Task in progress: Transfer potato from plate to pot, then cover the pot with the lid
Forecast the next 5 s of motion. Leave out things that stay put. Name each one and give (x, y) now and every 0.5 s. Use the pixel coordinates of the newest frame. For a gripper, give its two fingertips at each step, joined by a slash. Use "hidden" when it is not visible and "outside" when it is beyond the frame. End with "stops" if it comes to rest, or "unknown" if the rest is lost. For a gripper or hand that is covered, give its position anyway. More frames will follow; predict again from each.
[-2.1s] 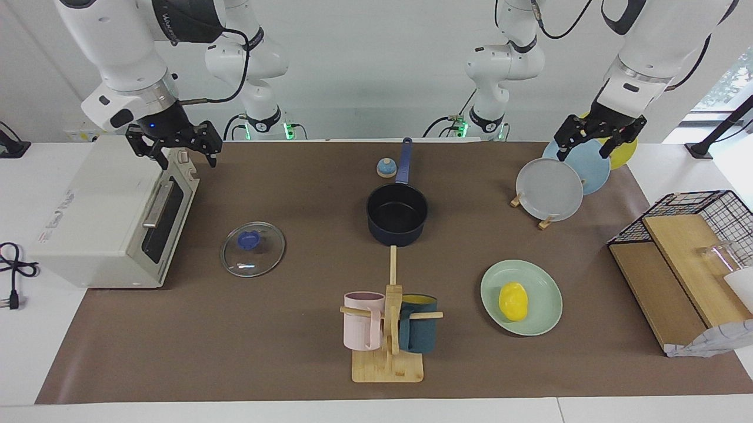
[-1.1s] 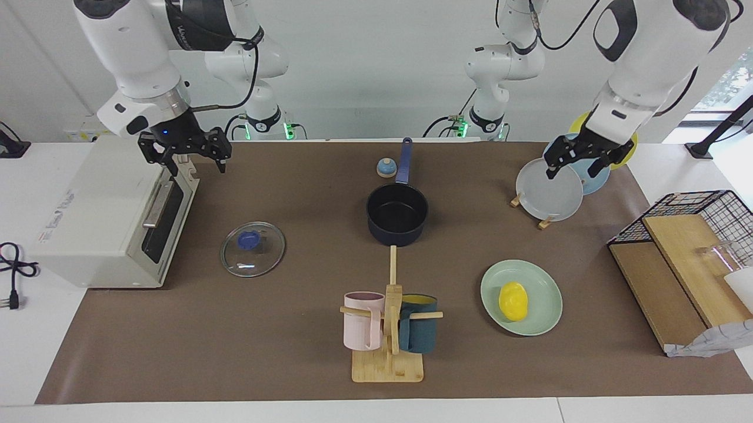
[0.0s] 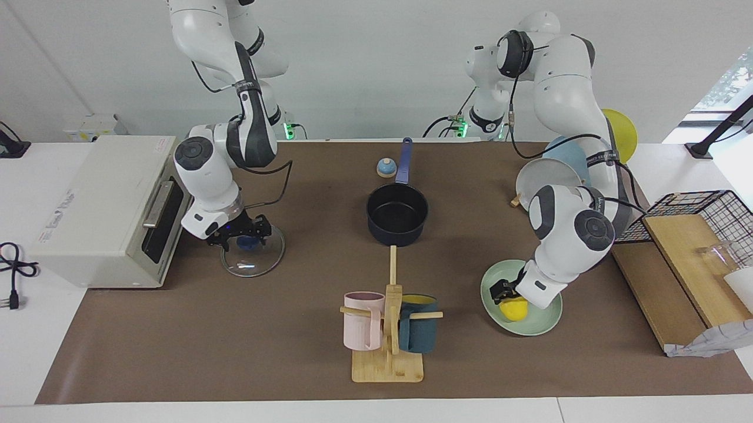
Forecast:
yellow potato: (513, 304) (514, 300) (499, 253) (413, 202) (404, 211) (397, 215) (397, 215) (401, 213) stops
glass lid with blue knob: (253, 249) (253, 249) (253, 249) (256, 247) (260, 239) (266, 215) (282, 214) (299, 213) (344, 207) (398, 203) (397, 203)
robot's left gripper: (498, 302)/(531, 300) (504, 301)/(525, 300) (496, 239)/(519, 237) (397, 201)/(417, 198) (392, 213)/(411, 209) (386, 217)/(403, 214) (385, 217)/(403, 213) (395, 211)/(426, 205) (496, 182)/(534, 178) (565, 174)/(605, 172) (565, 165)/(606, 163)
robot's right gripper: (228, 248)/(262, 243) (236, 251)/(269, 245) (237, 249)/(268, 242) (242, 248)/(264, 243) (246, 241)/(268, 235) (252, 212)/(278, 207) (269, 213)/(294, 207) (279, 213)/(304, 208) (341, 200)/(365, 197) (387, 201)/(409, 198) (387, 203)/(408, 201)

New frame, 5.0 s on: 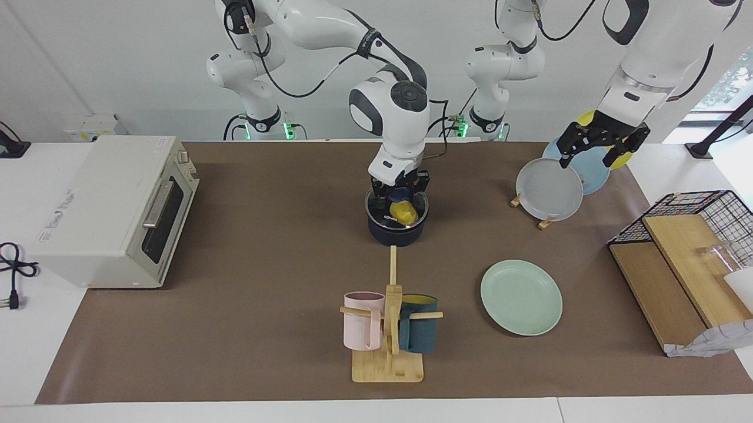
robot's left gripper: (565, 165)/(606, 164) (568, 151)/(608, 149) (567, 151)/(607, 149) (566, 151)/(606, 149) stops
robot's right gripper: (387, 203)/(408, 201) (387, 204)/(408, 202) (387, 205)/(408, 203) (388, 206)/(409, 203) (383, 207)/(415, 203) (368, 200)/(404, 198) (306, 175)/(347, 176) (221, 157)/(264, 157) (200, 160)/(242, 160) (184, 160)/(226, 162) (182, 160)/(225, 162)

